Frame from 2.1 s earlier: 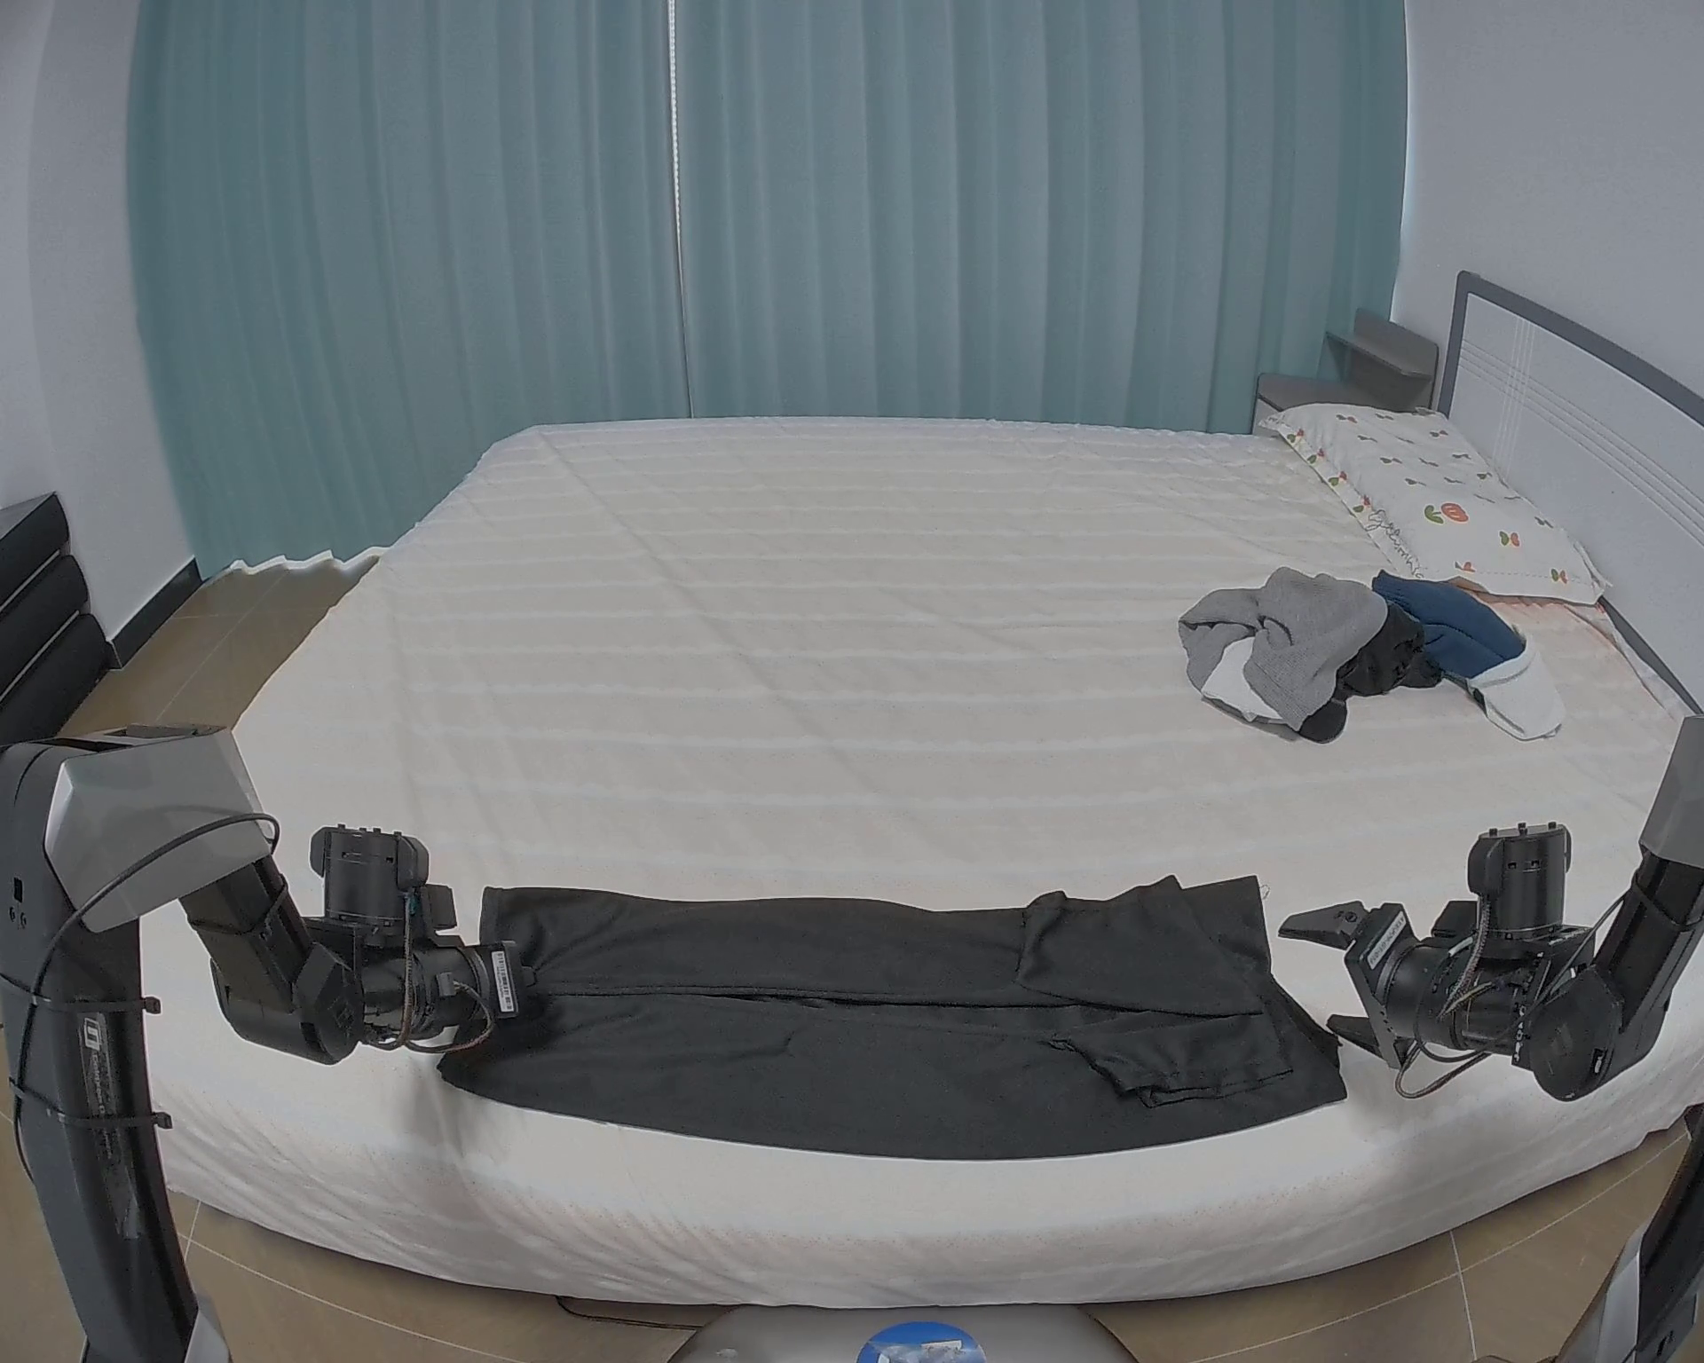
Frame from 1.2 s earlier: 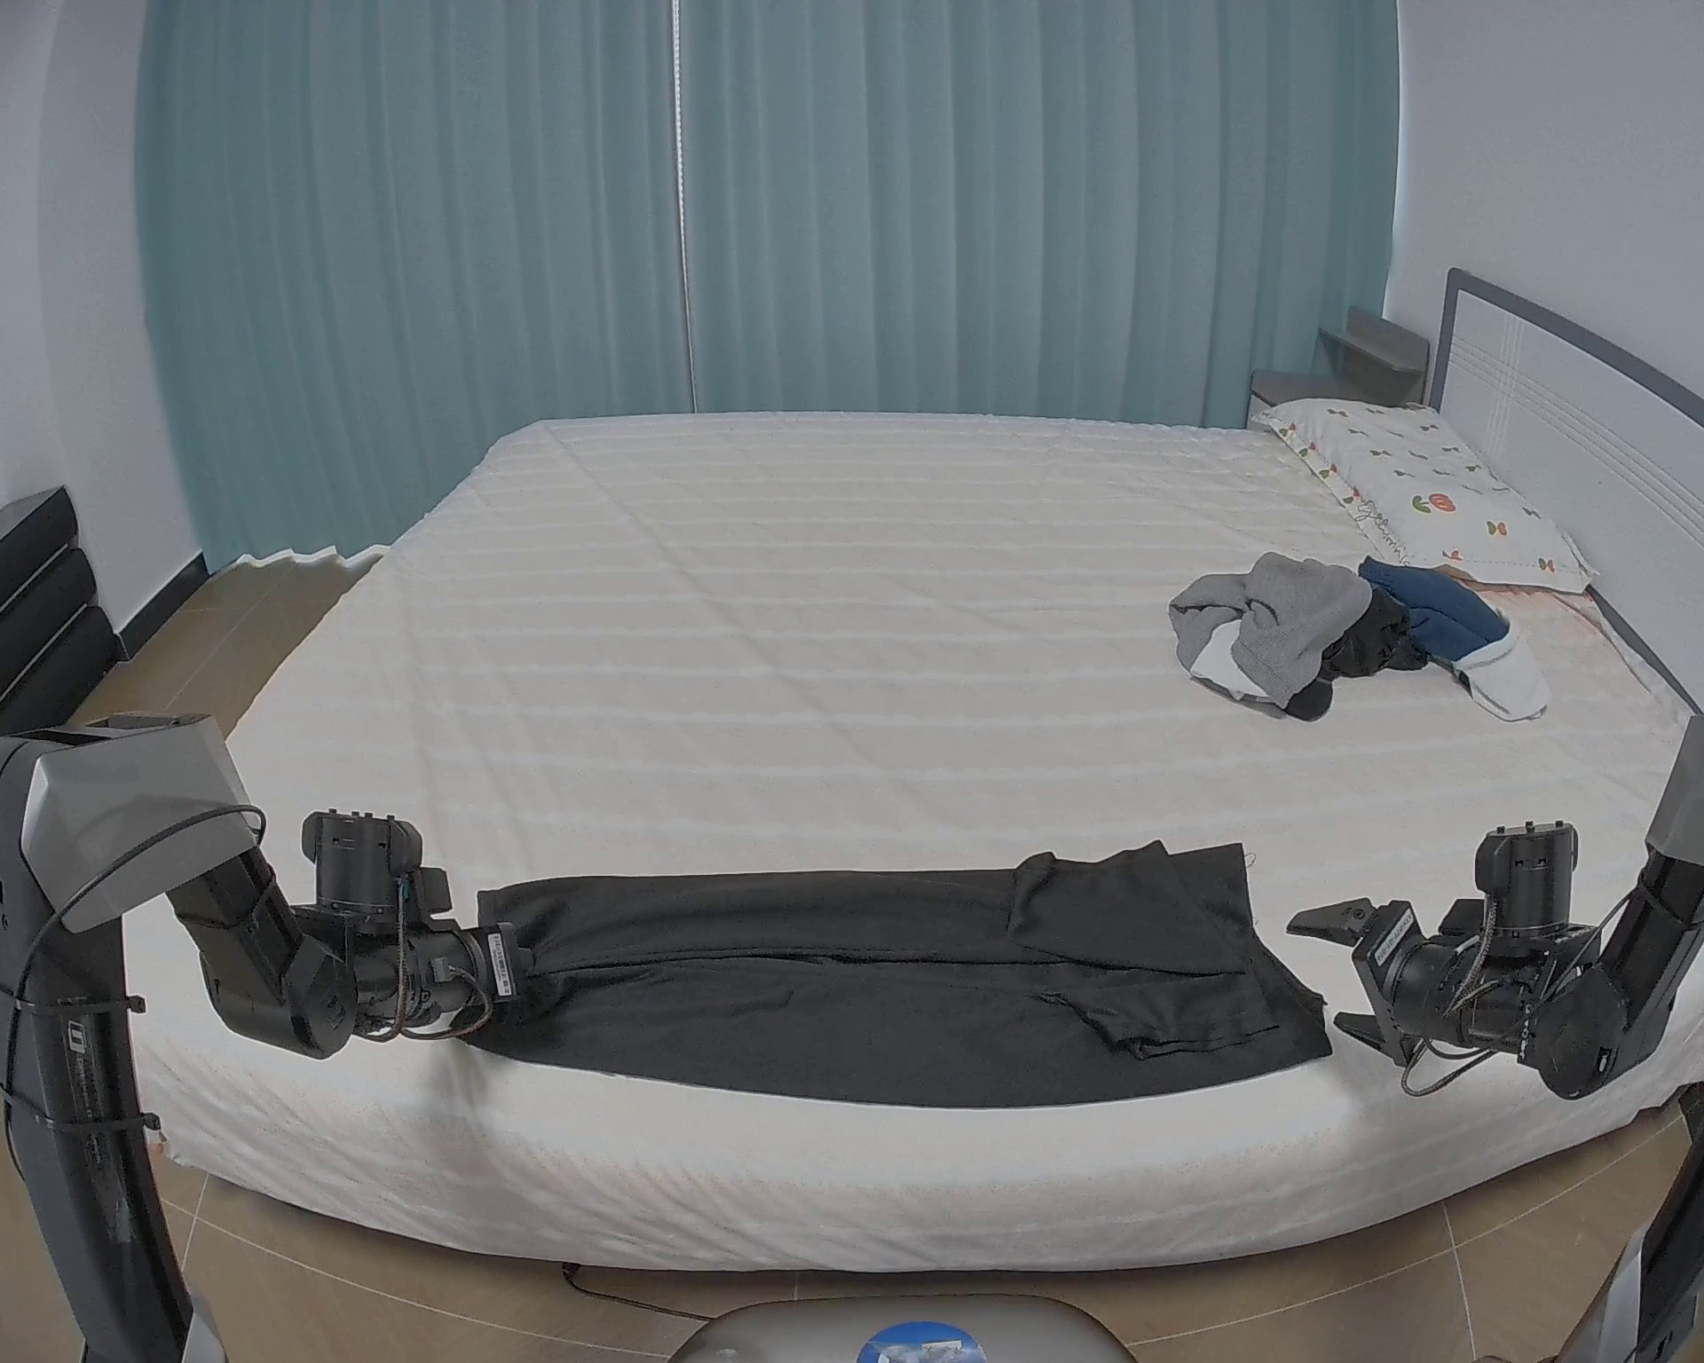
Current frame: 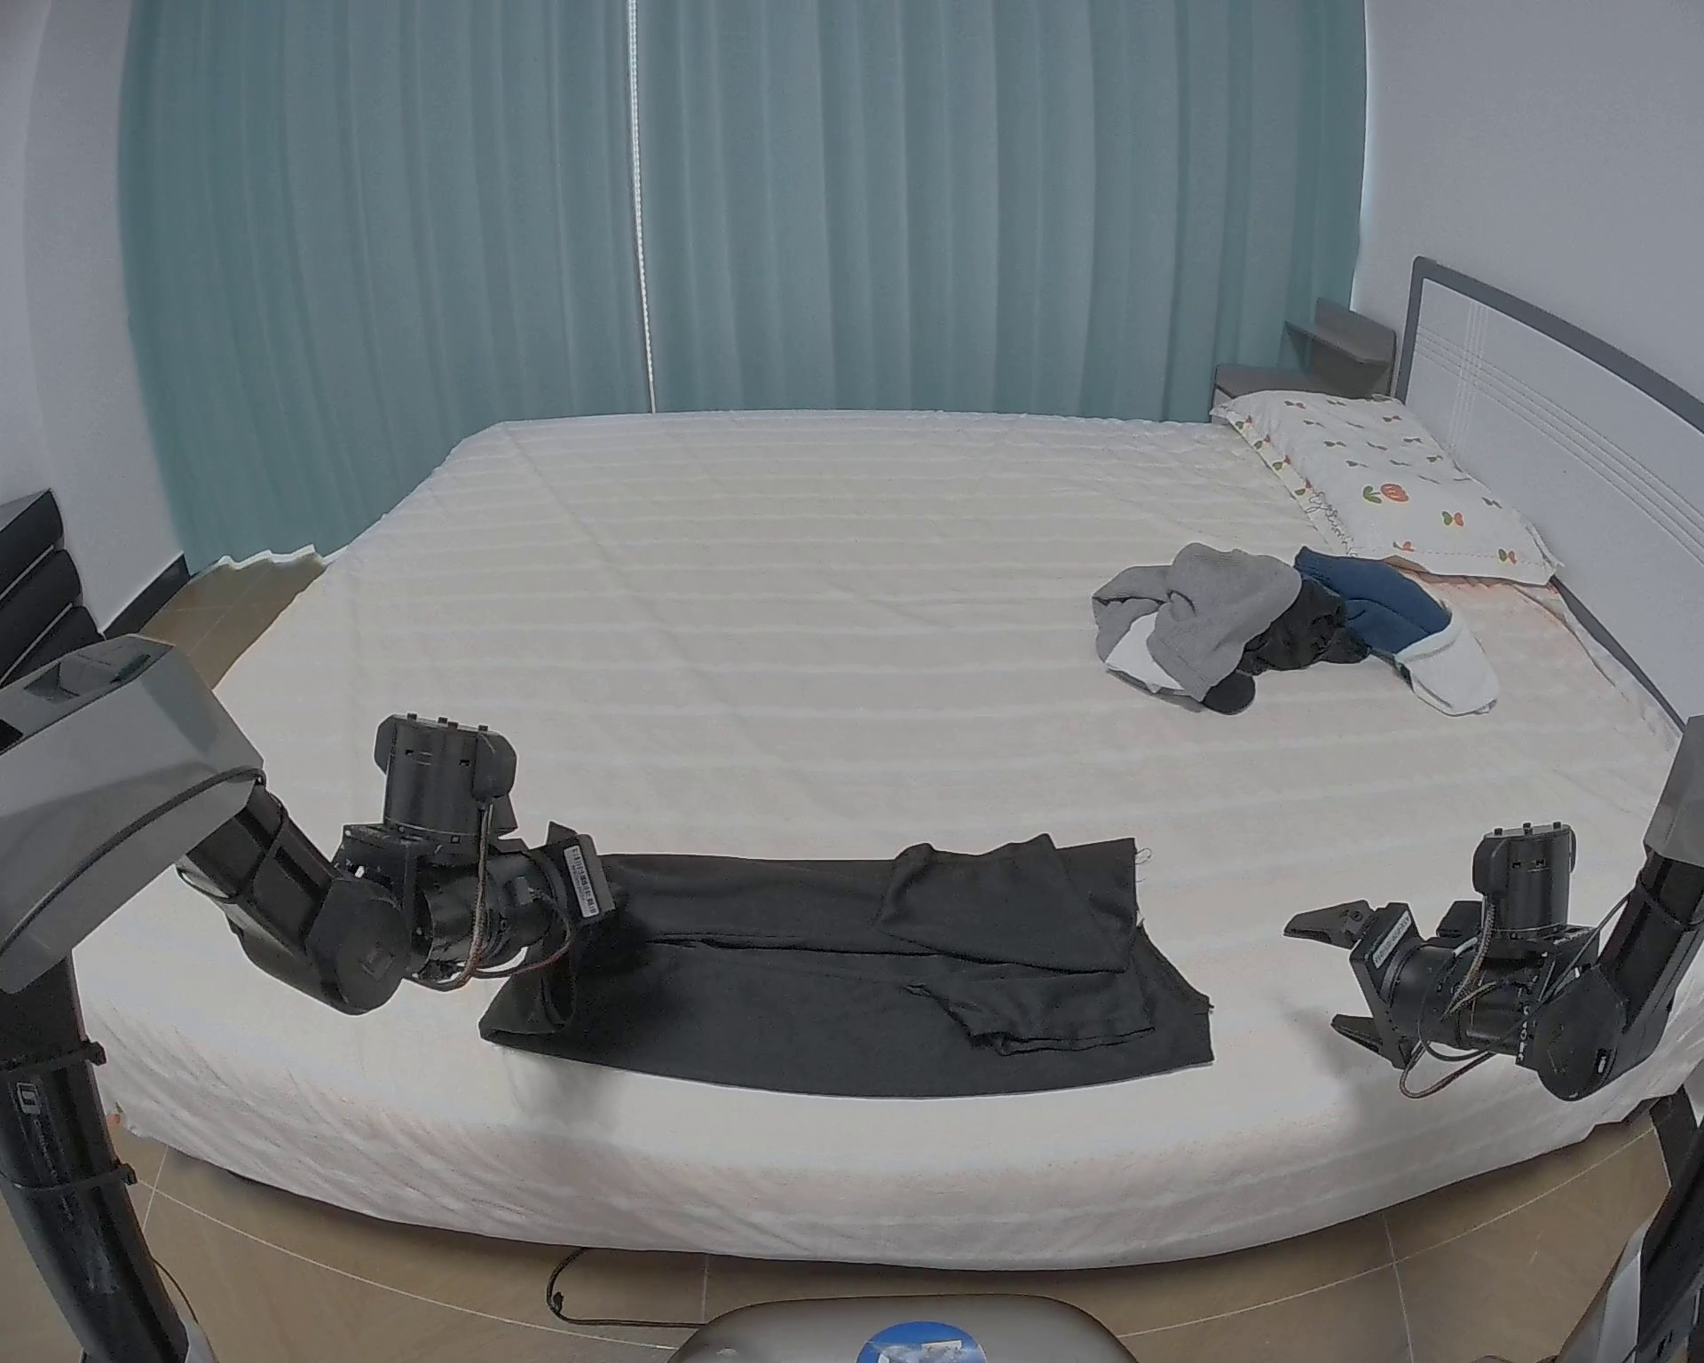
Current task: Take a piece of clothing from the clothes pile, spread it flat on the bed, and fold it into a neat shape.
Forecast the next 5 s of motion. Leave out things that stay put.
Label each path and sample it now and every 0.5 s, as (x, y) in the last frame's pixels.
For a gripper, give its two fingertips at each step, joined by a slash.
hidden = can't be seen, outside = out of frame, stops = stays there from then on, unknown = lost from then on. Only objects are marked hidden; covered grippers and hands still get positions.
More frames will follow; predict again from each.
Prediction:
black shirt: (852, 969) (787, 972) (724, 977) (683, 988) (689, 991) (724, 992) (811, 994) (889, 1004) stops
robot's left gripper: (595, 885)/(606, 882) (694, 859)/(707, 856) (806, 866)/(820, 863) (772, 892)/(898, 854) (668, 920)/(793, 865) (583, 945)/(674, 857) (549, 962)/(626, 872) (565, 963)/(642, 876) (573, 992)/(651, 909) stops
robot's right gripper: (1298, 915)/(1341, 1008) (1294, 915)/(1337, 1007) (1291, 915)/(1334, 1007) (1284, 921)/(1329, 1012) (1280, 930)/(1326, 1021) (1234, 942)/(1288, 1028) (1156, 931)/(1224, 1005) (1088, 911)/(1167, 976) (1019, 867)/(1109, 927) (980, 876)/(1073, 933) (988, 899)/(1047, 934)

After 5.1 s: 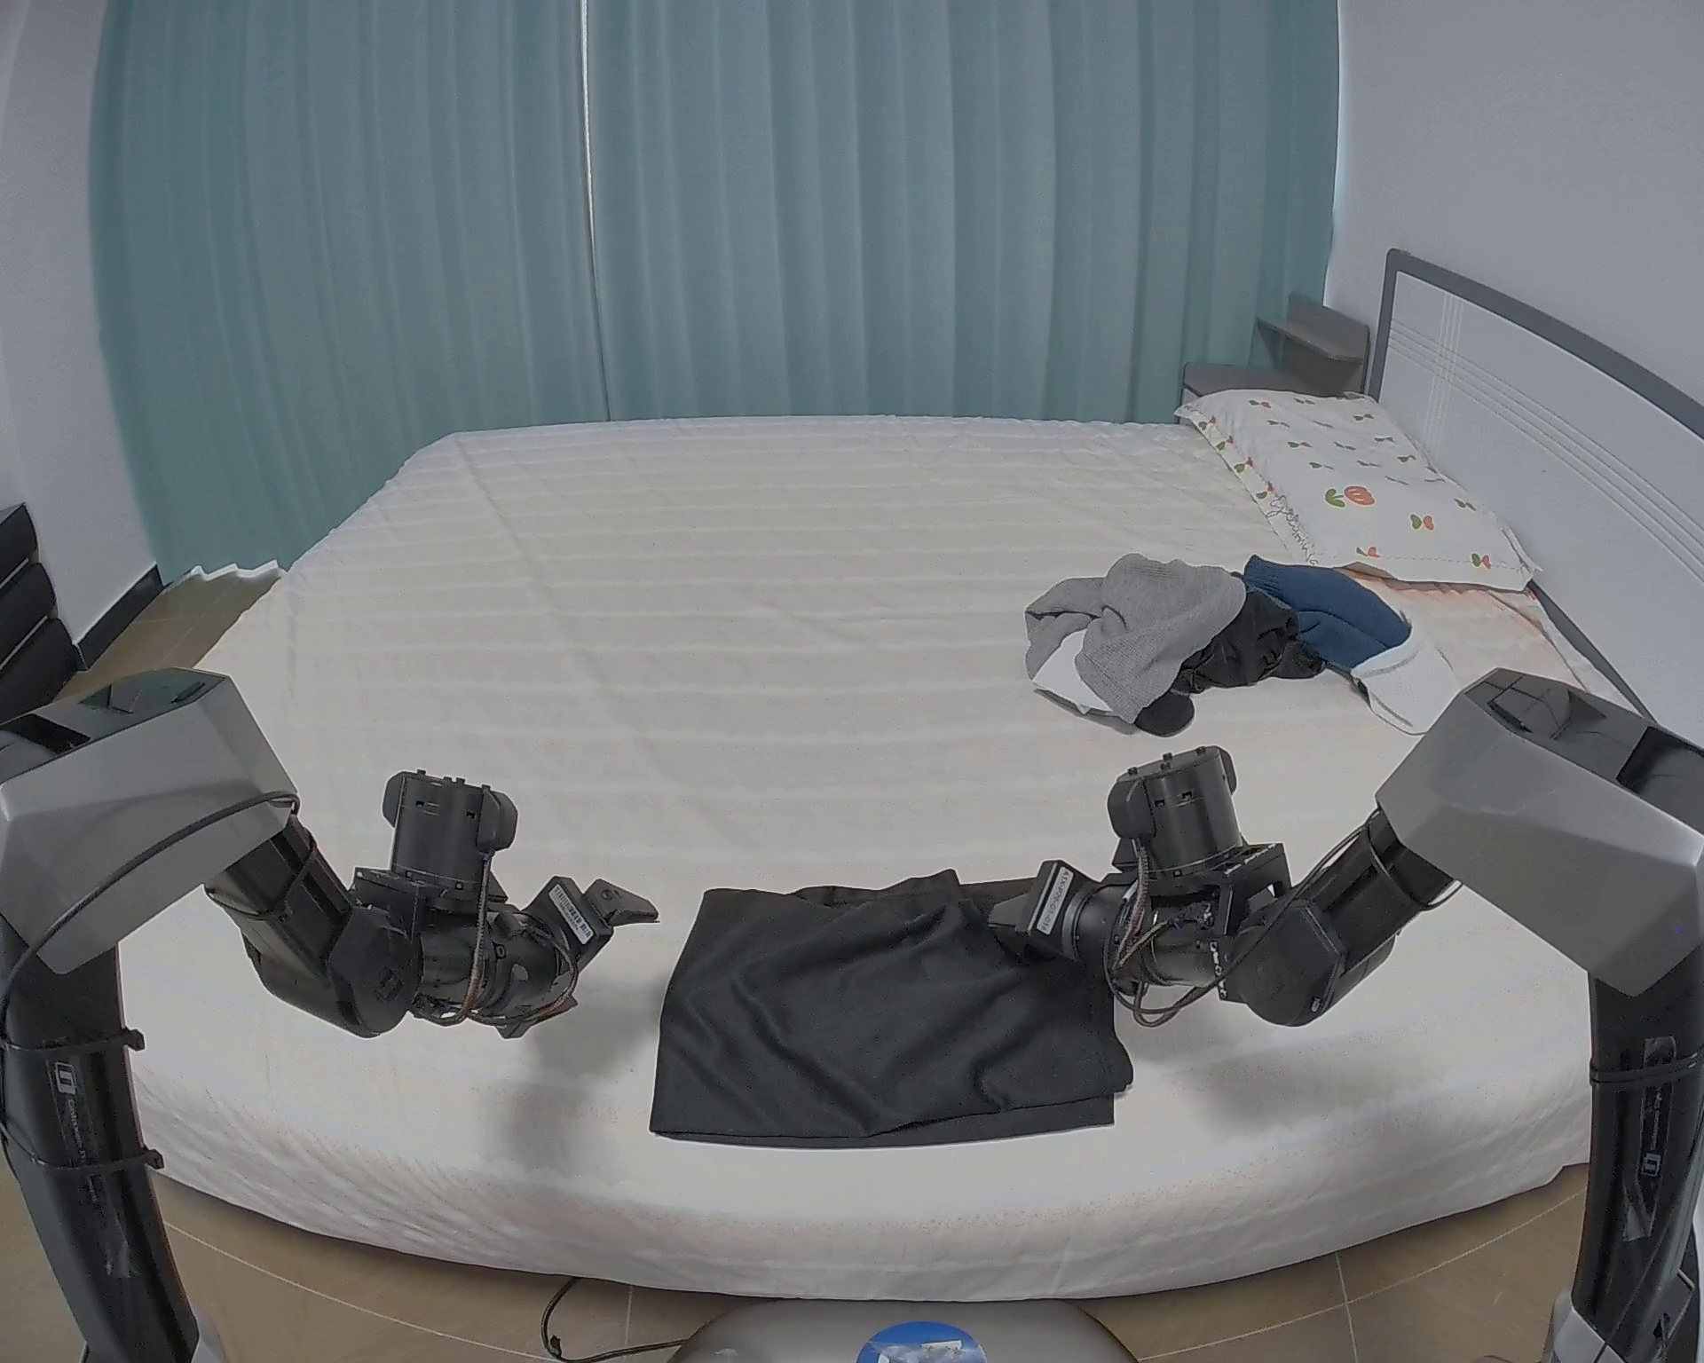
robot's left gripper: (573, 999)/(651, 916) (577, 953)/(655, 870) (659, 929)/(746, 860) (710, 911)/(739, 891) (682, 901)/(687, 896) (664, 912)/(670, 908) (623, 949)/(708, 882) (580, 1000)/(664, 925) stops
robot's right gripper: (1016, 901)/(1040, 915) (1084, 863)/(1089, 867) (1100, 861)/(1104, 864) (1100, 865)/(1104, 868) (1104, 861)/(1108, 865) (1091, 854)/(1095, 858) (1056, 836)/(1132, 899) (1087, 940)/(1166, 1003) (1074, 975)/(1151, 1042) (1090, 1013)/(1107, 1026) (1114, 1031)/(1119, 1035)

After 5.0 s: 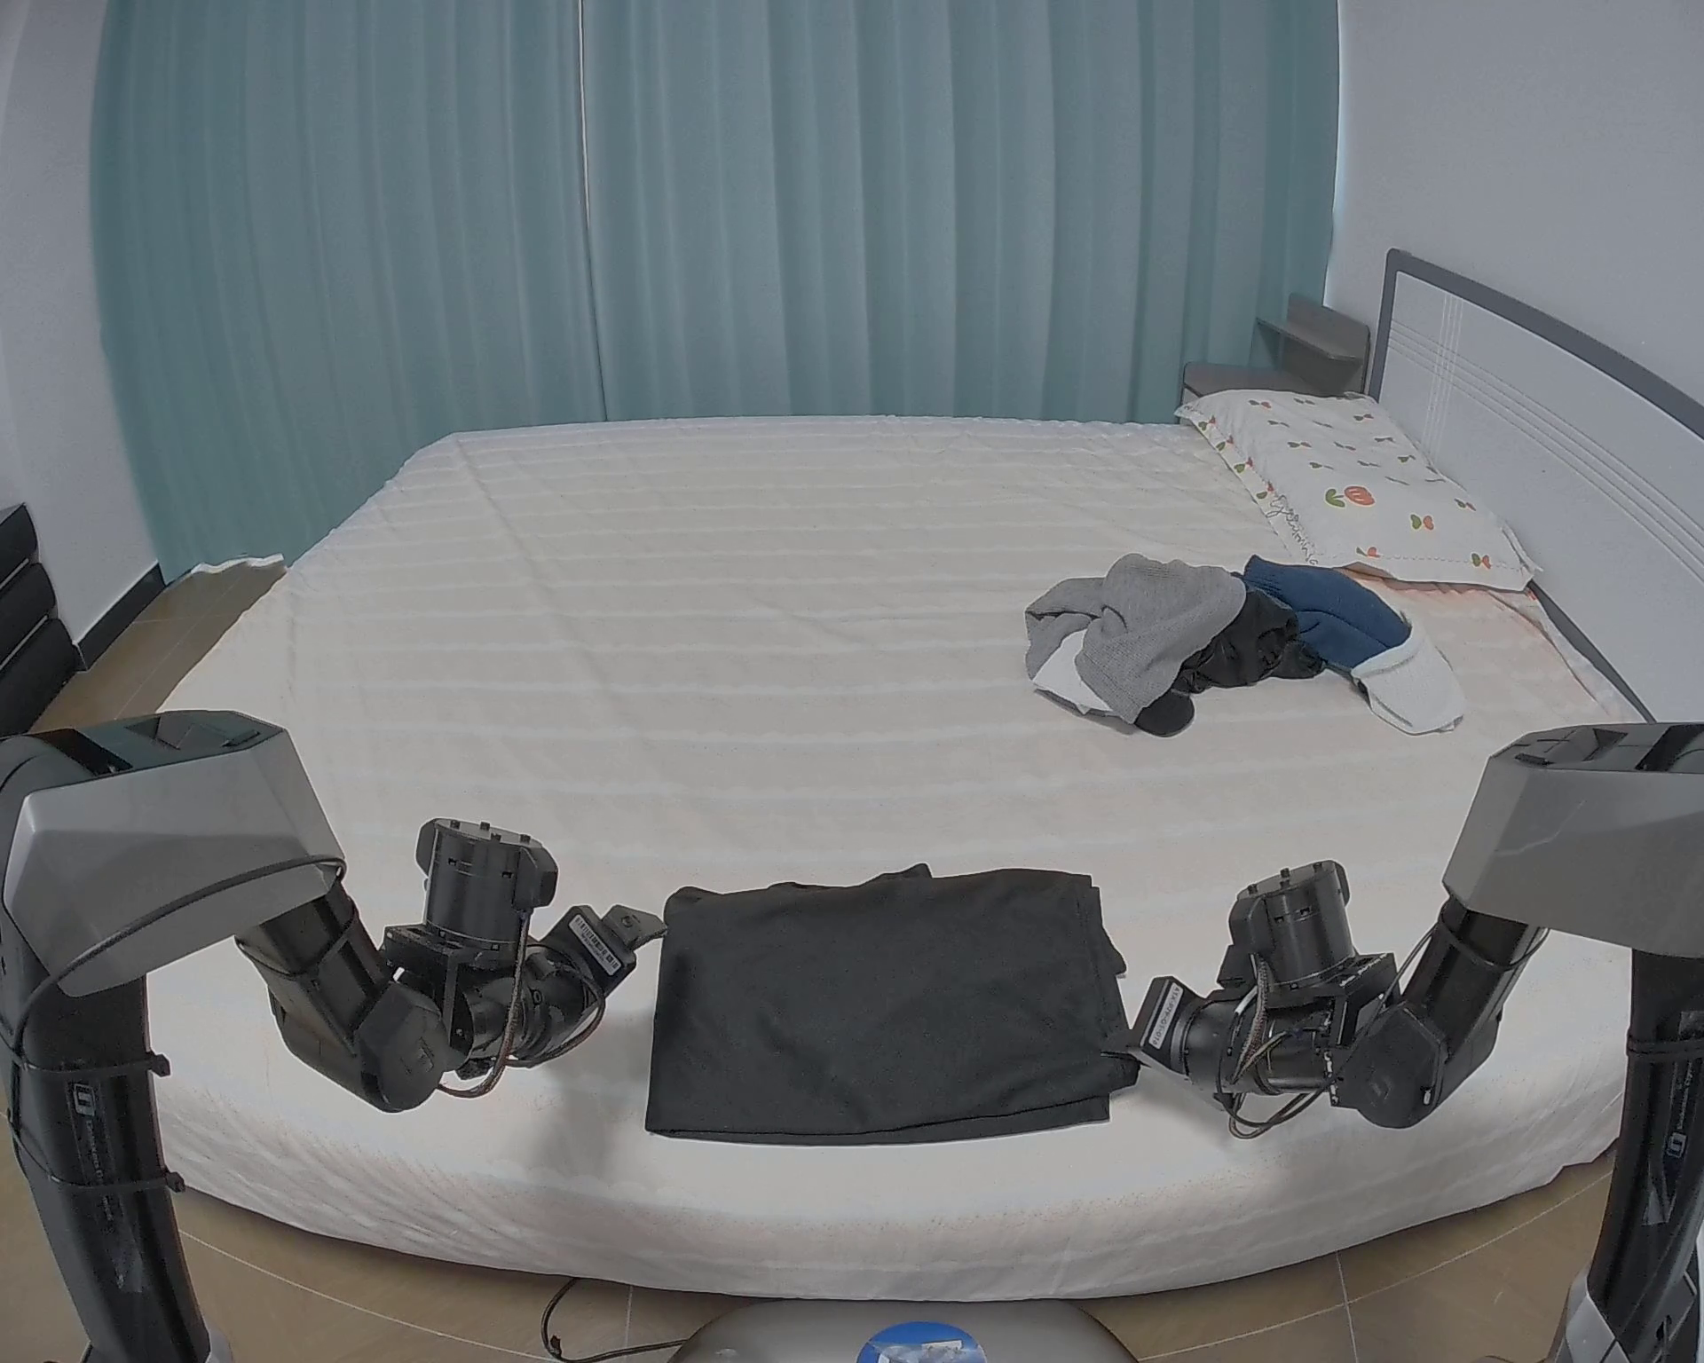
robot's left gripper: (578, 1012)/(658, 931) (578, 1014)/(658, 932) (578, 1017)/(658, 935) (586, 1009)/(665, 929) (590, 1013)/(669, 933) (600, 971)/(677, 889) (639, 921)/(718, 845) (681, 898)/(691, 889) (671, 899)/(676, 894) (664, 909)/(682, 893) (628, 946)/(706, 869)
robot's right gripper: (1114, 1031)/(1119, 1035) (1106, 1031)/(1146, 1055) (1095, 871)/(1172, 936) (1057, 827)/(1132, 891) (1072, 857)/(1077, 861) (1084, 853)/(1089, 856) (1082, 845)/(1087, 849) (1082, 844)/(1086, 848) (1086, 833)/(1090, 837) (1070, 837)/(1098, 860) (1083, 831)/(1158, 896)

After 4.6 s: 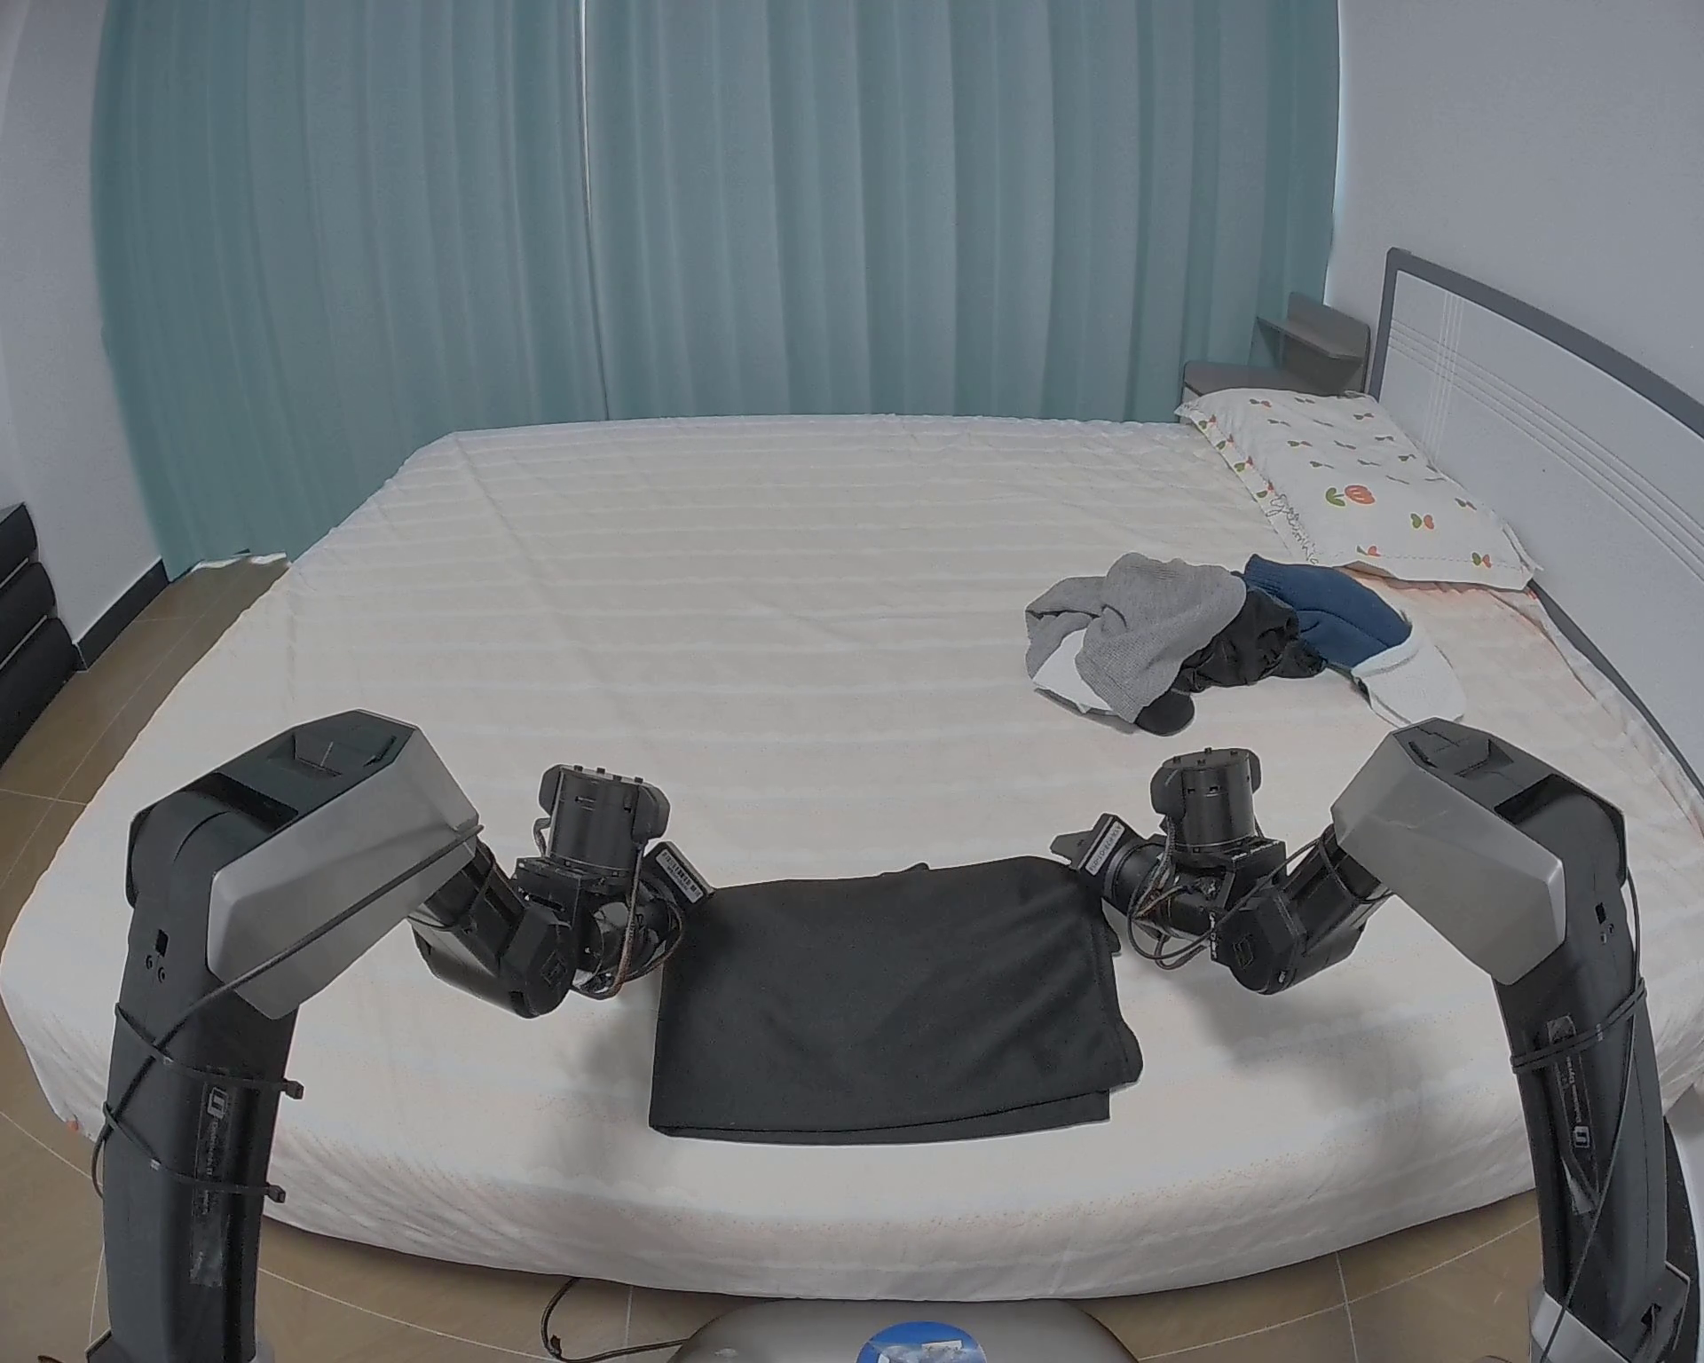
robot's left gripper: (650, 923)/(696, 880) (625, 955)/(704, 878) (621, 979)/(715, 921) (658, 998)/(758, 952) (692, 981)/(699, 978) (690, 970)/(696, 967) (673, 969)/(679, 965) (668, 969)/(674, 966) (665, 972)/(671, 969) (668, 977)/(674, 974) (672, 989)/(678, 986)
robot's right gripper: (1055, 828)/(1111, 875) (1099, 842)/(1174, 908) (1167, 890)/(1228, 967) (1153, 918)/(1201, 1003) stops

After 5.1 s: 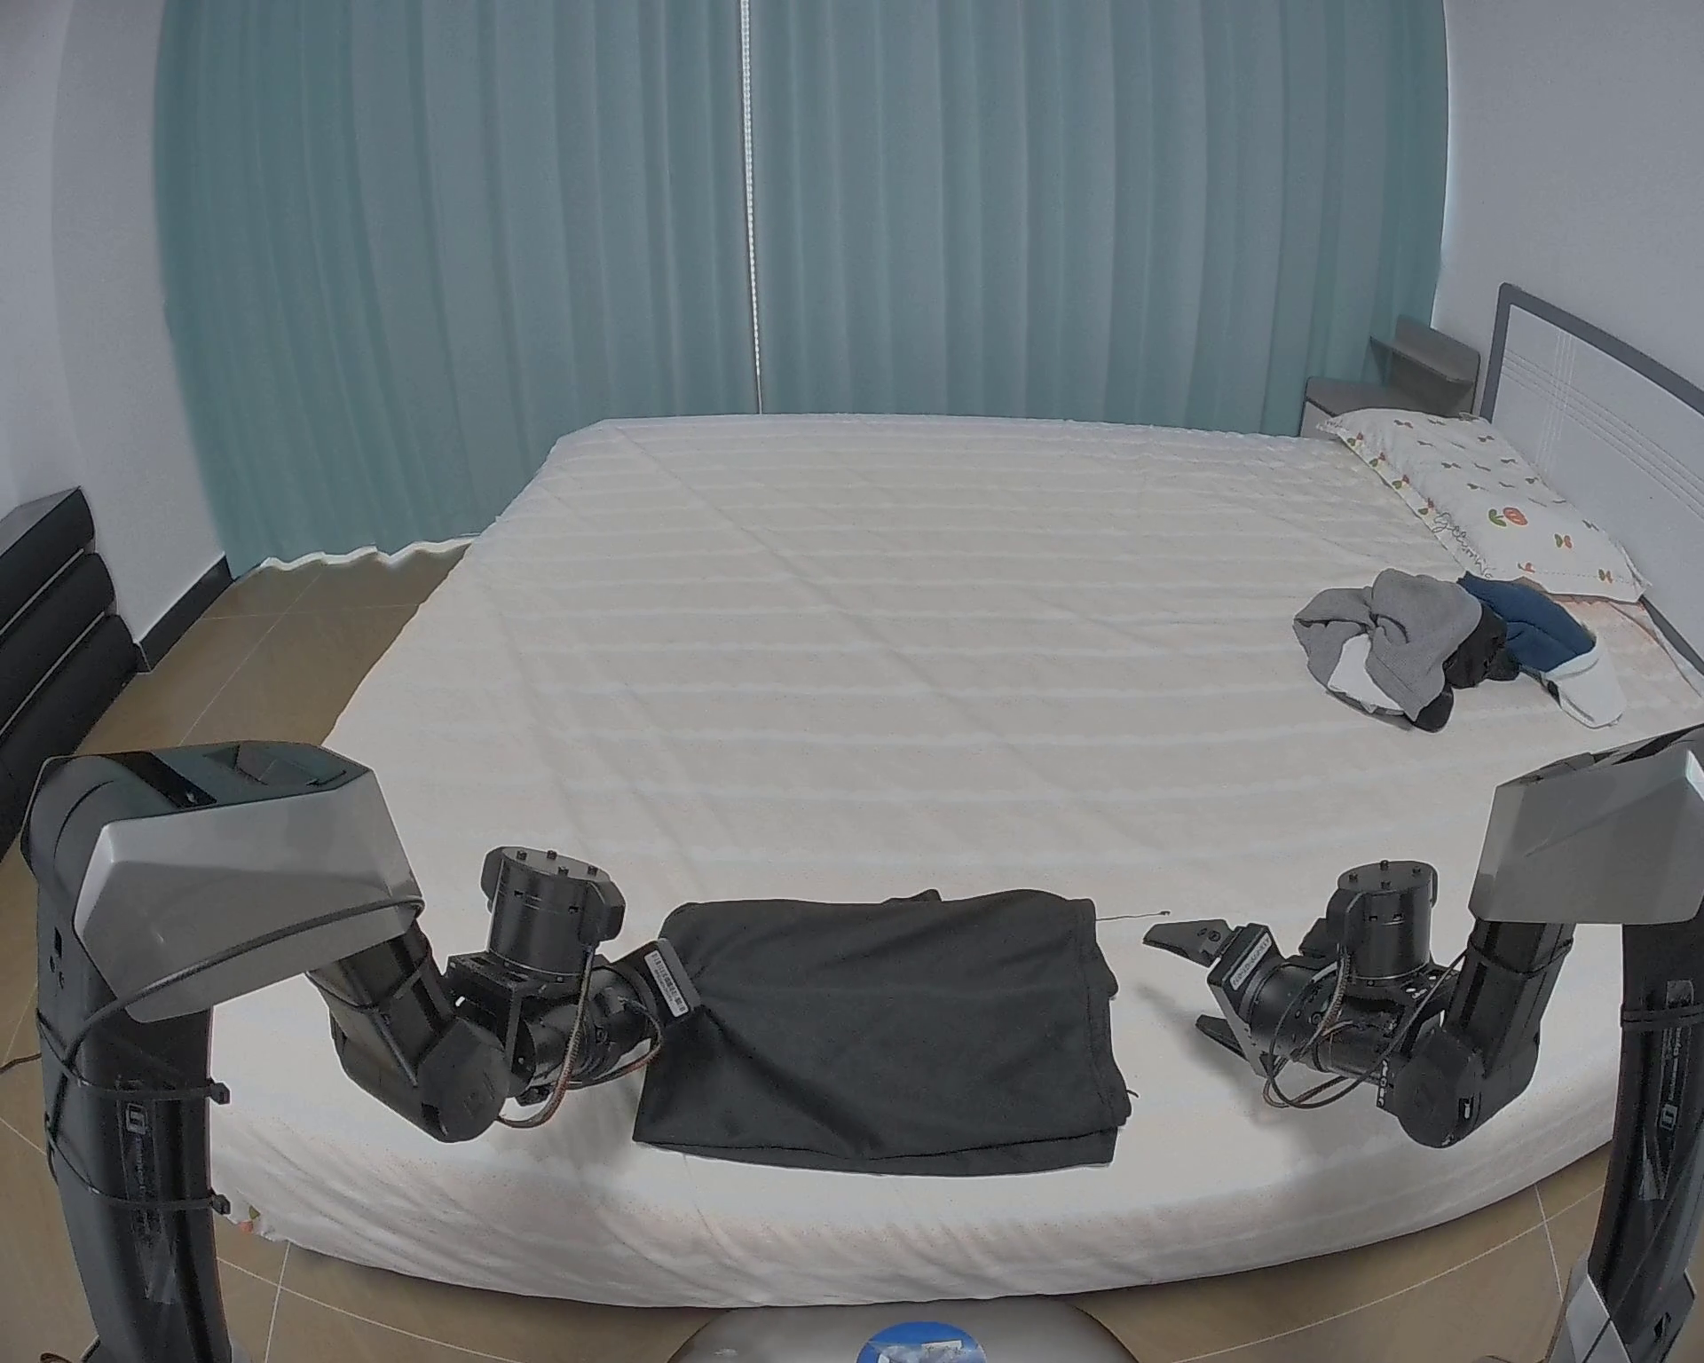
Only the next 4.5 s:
robot's left gripper: (671, 994)/(682, 989) (623, 1004)/(725, 950) (573, 933)/(676, 871) (395, 839)/(506, 767) (87, 823)/(182, 769) outside outside/(7, 1086) outside/(85, 1118) (78, 1132)/(196, 1196) (82, 1135)/(202, 1200)
robot's right gripper: (1157, 923)/(1205, 1008) (1166, 914)/(1214, 1000) (1199, 897)/(1259, 973) (1358, 842)/(1437, 894) (1594, 926)/(1661, 926) (1666, 1116)/outside (1649, 1127)/outside (1644, 1115)/outside (1590, 1159)/(1686, 1080) (1597, 1149)/(1689, 1085)

